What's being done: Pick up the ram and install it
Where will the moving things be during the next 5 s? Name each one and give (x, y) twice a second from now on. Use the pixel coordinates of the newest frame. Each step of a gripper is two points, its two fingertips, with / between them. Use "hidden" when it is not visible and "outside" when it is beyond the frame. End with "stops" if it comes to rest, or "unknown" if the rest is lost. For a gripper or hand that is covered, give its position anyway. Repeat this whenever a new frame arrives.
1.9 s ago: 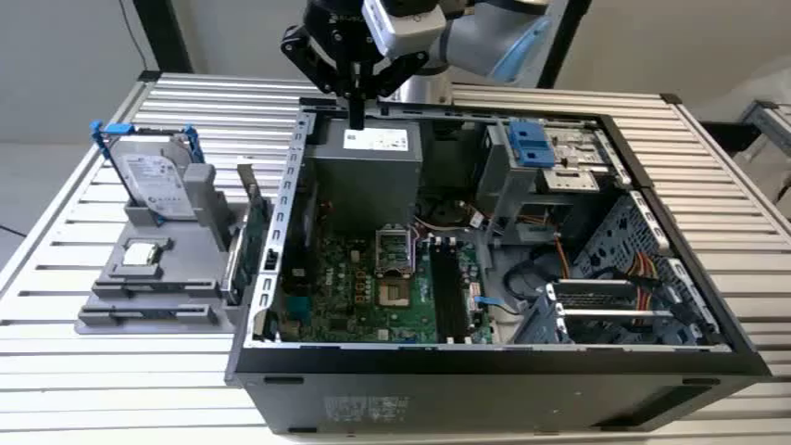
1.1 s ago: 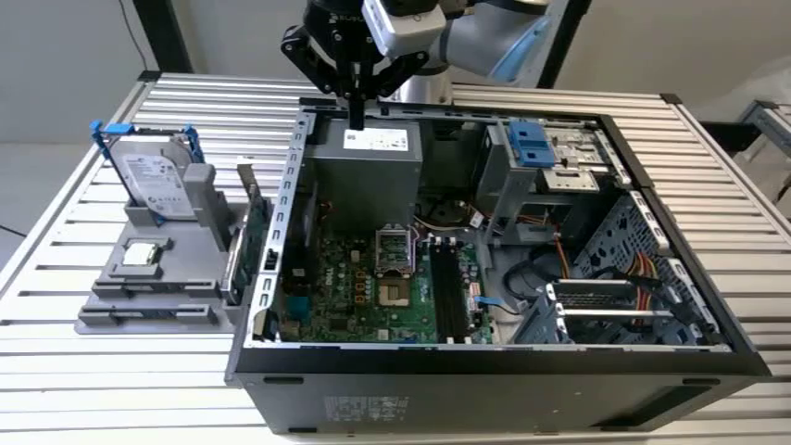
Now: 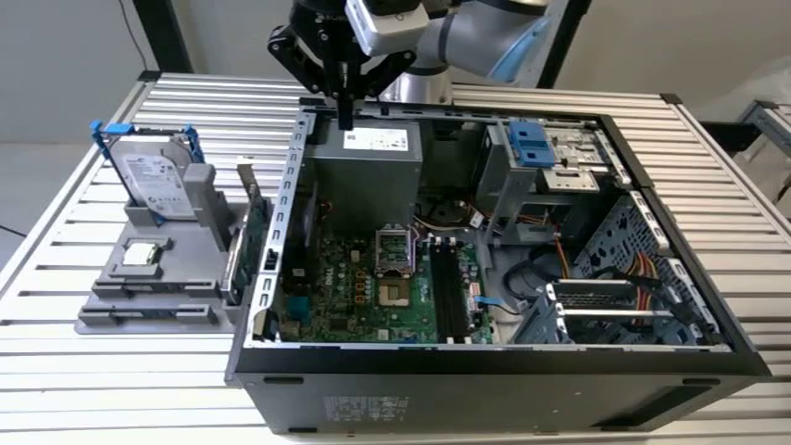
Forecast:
gripper: (349, 125)/(349, 125) (338, 125)/(338, 125) (328, 124)/(328, 124) (318, 124)/(318, 124) (308, 124)/(308, 124) (298, 124)/(298, 124) (285, 124)/(285, 124) (273, 123)/(273, 123) (260, 123)/(260, 123) (248, 123)/(248, 123) (237, 122)/(237, 122)

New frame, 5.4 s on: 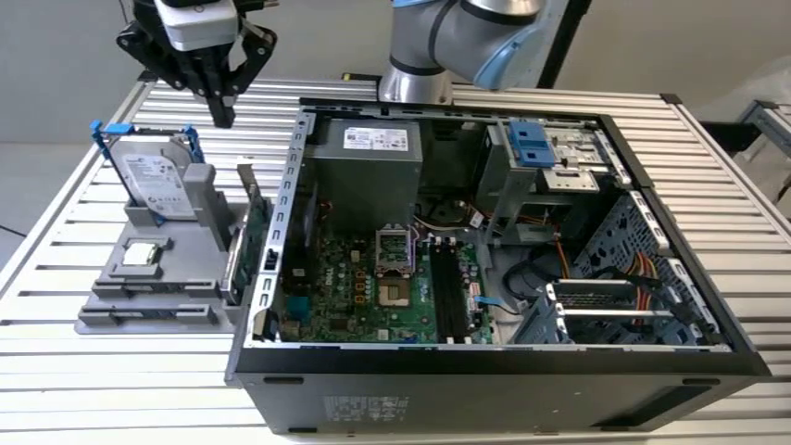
gripper: (228, 122)/(228, 122) (217, 122)/(217, 122) (205, 122)/(205, 122) (193, 121)/(193, 121) (180, 121)/(180, 121) (167, 121)/(167, 121) (155, 121)/(155, 121) (143, 120)/(143, 120) (132, 120)/(132, 120) stops

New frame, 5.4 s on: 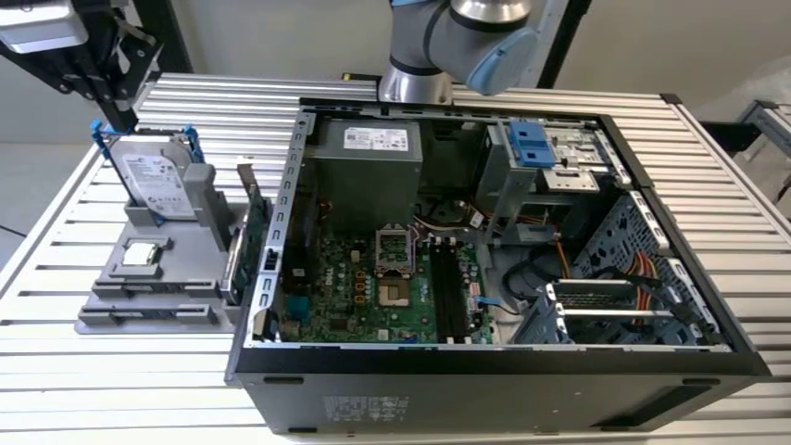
gripper: (128, 126)/(128, 126) (123, 134)/(123, 134) (116, 145)/(116, 145) (109, 157)/(109, 157) (102, 169)/(102, 169) (95, 179)/(95, 179) (86, 183)/(86, 183) stops

